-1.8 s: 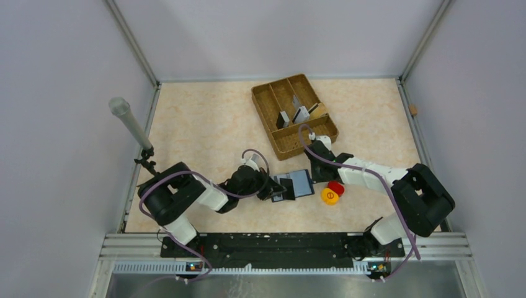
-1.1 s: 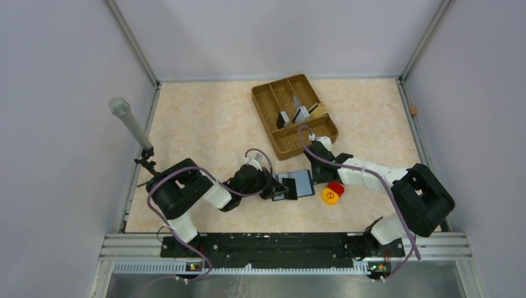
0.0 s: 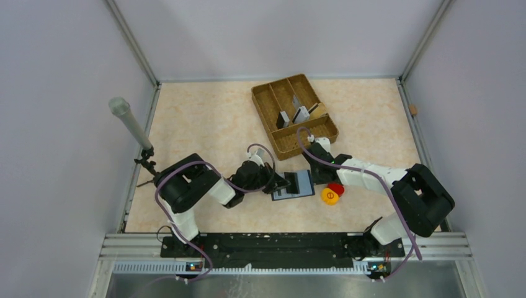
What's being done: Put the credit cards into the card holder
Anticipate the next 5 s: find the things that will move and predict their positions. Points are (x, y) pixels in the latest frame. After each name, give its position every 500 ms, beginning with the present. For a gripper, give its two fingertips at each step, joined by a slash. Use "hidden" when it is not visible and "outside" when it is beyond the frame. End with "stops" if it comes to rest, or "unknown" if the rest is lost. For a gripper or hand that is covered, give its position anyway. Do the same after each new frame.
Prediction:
blue card holder wallet: (293, 185) (293, 185) (292, 185) (292, 185) (293, 185) (293, 185) (295, 185) (291, 185) (282, 187) (269, 193) (265, 194)
black credit card: (291, 183) (295, 183) (296, 183) (296, 184) (297, 184) (300, 184) (303, 184) (300, 183) (291, 181) hidden hidden
robot's left gripper: (290, 183)/(290, 183) (294, 183)/(295, 183) (291, 184)/(299, 182) (290, 182)/(299, 181) (287, 184)/(298, 183) (293, 185)/(302, 184) (299, 184)/(308, 183) (286, 175)/(299, 174) (257, 185)/(266, 182) (251, 186)/(260, 183) (248, 188)/(257, 183)
robot's right gripper: (318, 179)/(318, 179) (319, 179)/(319, 179) (320, 180)/(320, 180) (320, 181)/(320, 181) (320, 181)/(320, 181) (320, 181)/(320, 181) (321, 180)/(321, 180) (321, 174)/(321, 174) (295, 171)/(295, 171) (272, 180)/(273, 180) (256, 184)/(257, 184)

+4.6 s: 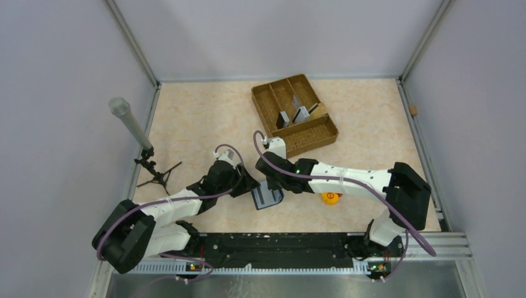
robot's left gripper: (251, 187)/(259, 184) (246, 188)/(255, 183) (229, 187)/(244, 179) (231, 180)/(248, 173) (237, 183)/(253, 177) (244, 187)/(259, 183) (251, 193)/(259, 193) (256, 193)/(259, 193) (257, 194)/(260, 193) (256, 196)/(258, 195) (254, 197)/(256, 196)
robot's right gripper: (270, 180)/(270, 180) (255, 184)/(256, 184) (242, 190)/(255, 185) (276, 164)/(290, 162) (271, 188)/(286, 184) (266, 194)/(281, 188) (267, 195)/(281, 191) (271, 198)/(280, 198) (269, 199)/(275, 200) (268, 196)/(274, 198) (267, 198)/(269, 198)

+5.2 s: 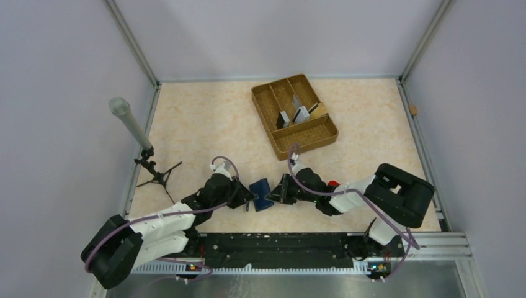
blue card holder wallet: (261, 195) (266, 172) (268, 162) hidden hidden (268, 180) (269, 183) (270, 186) (268, 187) (268, 191) (269, 197)
robot's left gripper: (251, 197)/(255, 195) (243, 162)/(259, 155) (258, 164)/(273, 155) (265, 165)/(276, 158) (270, 164)/(271, 164) (263, 168)/(265, 167) (267, 181)/(268, 181) (268, 181)/(269, 181) (268, 182)/(270, 182) (268, 182)/(269, 182) (271, 190)/(272, 190)
robot's right gripper: (267, 197)/(267, 197) (272, 175)/(273, 175) (279, 173)/(280, 173) (271, 172)/(272, 172) (266, 176)/(276, 171) (280, 172)/(298, 165) (280, 179)/(287, 176) (276, 182)/(280, 181) (277, 185)/(278, 185) (276, 185)/(277, 185) (277, 183)/(285, 176)

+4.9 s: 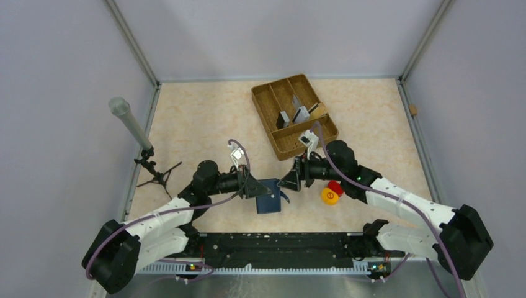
blue card holder wallet: (269, 196) (269, 199) (272, 194) (274, 195) (270, 203) (264, 207) stops
robot's left gripper: (271, 190)/(272, 190) (273, 194)/(273, 195) (272, 191)/(274, 196) (271, 195)/(272, 196) (267, 205)/(267, 205) (262, 208)/(263, 207) stops
robot's right gripper: (277, 183)/(285, 176) (274, 193)/(276, 188) (276, 188)/(276, 188) (279, 188)/(279, 188) (287, 191)/(296, 187) (289, 204)/(296, 202) (276, 198)/(282, 196) (273, 201)/(277, 200) stops

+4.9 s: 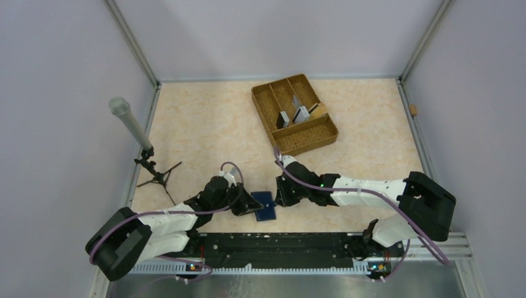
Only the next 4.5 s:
robot's left gripper: (262, 207)/(262, 206) (262, 207)/(262, 206) (262, 207)/(262, 206) (262, 207)/(262, 206) (262, 207)/(262, 207) (262, 207)/(262, 207) (261, 207)/(262, 207) (261, 207)/(262, 207) (251, 204)/(262, 199) (217, 176)/(236, 168)
robot's right gripper: (276, 201)/(277, 201) (275, 201)/(275, 201) (269, 204)/(269, 204) (268, 205)/(268, 205) (267, 204)/(268, 204) (267, 204)/(267, 204) (266, 205)/(266, 205) (264, 205)/(264, 205) (267, 192)/(279, 187) (317, 162)/(333, 163)

